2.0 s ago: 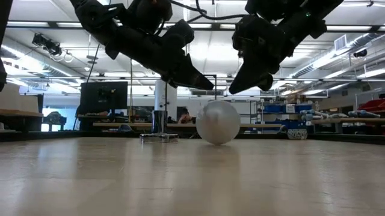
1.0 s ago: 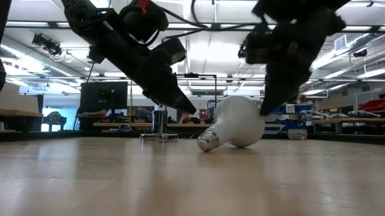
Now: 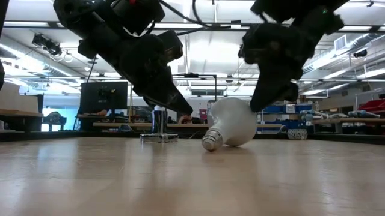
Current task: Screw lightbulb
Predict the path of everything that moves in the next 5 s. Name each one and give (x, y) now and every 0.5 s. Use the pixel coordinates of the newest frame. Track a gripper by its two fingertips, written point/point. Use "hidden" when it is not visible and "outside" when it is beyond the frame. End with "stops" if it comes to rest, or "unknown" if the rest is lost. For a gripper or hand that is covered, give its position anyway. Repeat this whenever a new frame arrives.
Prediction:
white lightbulb: (231, 123) (199, 123) (224, 124) (219, 124) (215, 124) (216, 124) (209, 124) (200, 125) (196, 125) stops
chrome lamp socket: (159, 128) (159, 128) (159, 128) (159, 128) (159, 128) (159, 128) (159, 128) (159, 128) (159, 128) (166, 128) (175, 128)
robot's left gripper: (190, 112)/(190, 112) (203, 139)/(203, 139) (219, 116)/(219, 116) (205, 117)/(205, 117) (205, 116)/(205, 116) (194, 82)/(194, 82) (179, 70)/(179, 70) (165, 87)/(165, 87) (155, 105)/(155, 105) (163, 118)/(163, 118) (170, 127)/(170, 127)
robot's right gripper: (252, 108)/(254, 111) (226, 96)/(228, 98) (234, 101)/(242, 109) (224, 125)/(238, 131) (222, 114)/(236, 124) (219, 116)/(234, 124) (212, 131)/(227, 137) (200, 127)/(211, 129) (202, 130)/(209, 131) (201, 130)/(208, 130) (197, 127)/(203, 128)

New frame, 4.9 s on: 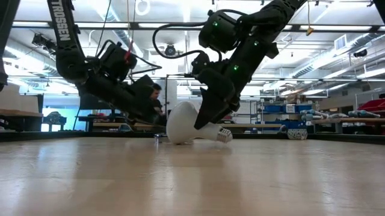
white lightbulb: (195, 125) (195, 125) (191, 88) (188, 60) (189, 64) (189, 65) (188, 67) (186, 68) (185, 62) (184, 60) (185, 59)
robot's left gripper: (169, 126)/(169, 126) (173, 130)/(173, 130) (181, 112)/(181, 112) (188, 76)/(188, 76) (188, 76)/(188, 76) (188, 79)/(188, 79) (188, 83)/(188, 83) (187, 85)/(187, 85) (185, 74)/(185, 74) (180, 63)/(180, 63) (171, 94)/(171, 94)
robot's right gripper: (197, 127)/(203, 128) (199, 143)/(205, 143) (192, 85)/(196, 89) (191, 80)/(195, 83) (188, 86)/(193, 90) (186, 84)/(190, 88) (184, 81)/(191, 87) (187, 79)/(191, 83) (186, 75)/(190, 80) (183, 71)/(187, 76) (181, 69)/(184, 74)

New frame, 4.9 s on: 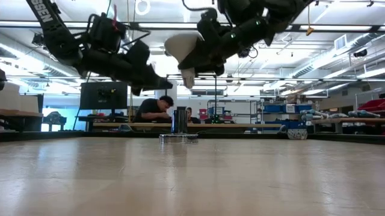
white lightbulb: (183, 58) (189, 60) (194, 62) (206, 55) (208, 61) (203, 68) (199, 75) (195, 82) (199, 82) (202, 83) (205, 85)
chrome lamp socket: (179, 128) (182, 128) (185, 128) (196, 128) (200, 128) stops
robot's left gripper: (172, 87)/(172, 87) (173, 116)/(173, 116) (185, 131)/(185, 131) (194, 135)/(194, 135) stops
robot's right gripper: (180, 67)/(183, 72) (186, 75)/(190, 80) (187, 73)/(190, 78) (197, 68)/(200, 74) (198, 72)/(202, 77) (195, 67)/(199, 73) (193, 75)/(197, 80) (188, 95)/(193, 98) (193, 97)/(197, 100) (194, 100)/(198, 102) (195, 105)/(201, 108)

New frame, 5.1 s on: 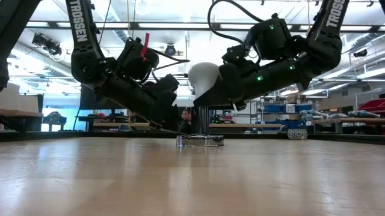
white lightbulb: (205, 86) (199, 82) (194, 78) (190, 74) (193, 74) (196, 73) (193, 78) (190, 78) (191, 53) (207, 65) (208, 74)
chrome lamp socket: (200, 128) (199, 128) (198, 128) (198, 128) (201, 128) (205, 128) stops
robot's left gripper: (195, 134)/(195, 134) (195, 135)/(195, 135) (195, 134)/(195, 134) (194, 133)/(194, 133) (195, 133)/(195, 133) (199, 129)/(199, 129) (197, 134)/(197, 134) (196, 135)/(197, 135) (197, 134)/(197, 134) (197, 133)/(197, 133) (202, 119)/(202, 119)
robot's right gripper: (195, 105)/(201, 108) (195, 105)/(201, 107) (198, 107)/(200, 107) (199, 108)/(200, 108) (195, 102)/(198, 103) (186, 94)/(189, 95) (181, 86)/(188, 91) (181, 84)/(186, 89) (184, 63)/(188, 68) (202, 70)/(205, 75) (199, 86)/(202, 89)

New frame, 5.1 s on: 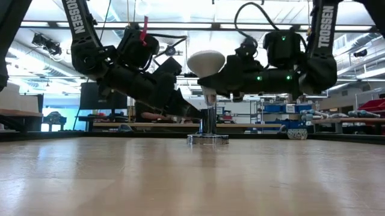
white lightbulb: (207, 76) (203, 89) (203, 89) (204, 89) stops
robot's left gripper: (202, 116)/(202, 116) (203, 112)/(203, 112) (203, 52)/(203, 52) (203, 65)/(203, 65) (210, 73)/(210, 73) (209, 75)/(209, 75) (210, 75)/(210, 75) (210, 75)/(210, 75) (209, 74)/(209, 74) (203, 66)/(203, 66) (197, 49)/(197, 49)
robot's right gripper: (199, 83)/(202, 86) (195, 94)/(198, 97) (195, 98)/(198, 101) (195, 100)/(198, 103) (201, 103)/(204, 106) (208, 99)/(212, 104) (221, 74)/(224, 81) (216, 48)/(216, 49) (210, 68)/(210, 68) stops

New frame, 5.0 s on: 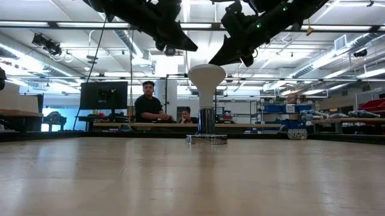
robot's left gripper: (197, 49)/(197, 49) (196, 53)/(196, 53) (200, 60)/(200, 60) (200, 62)/(200, 62) (202, 68)/(202, 68) (201, 69)/(201, 69) stops
robot's right gripper: (211, 70)/(211, 70) (210, 69)/(210, 69) (209, 68)/(209, 68) (209, 68)/(209, 68) (212, 61)/(213, 62) (215, 75)/(216, 75) (217, 75)/(218, 75) (216, 56)/(216, 57) (218, 74)/(218, 74) (218, 75)/(218, 75) (223, 65)/(223, 65)

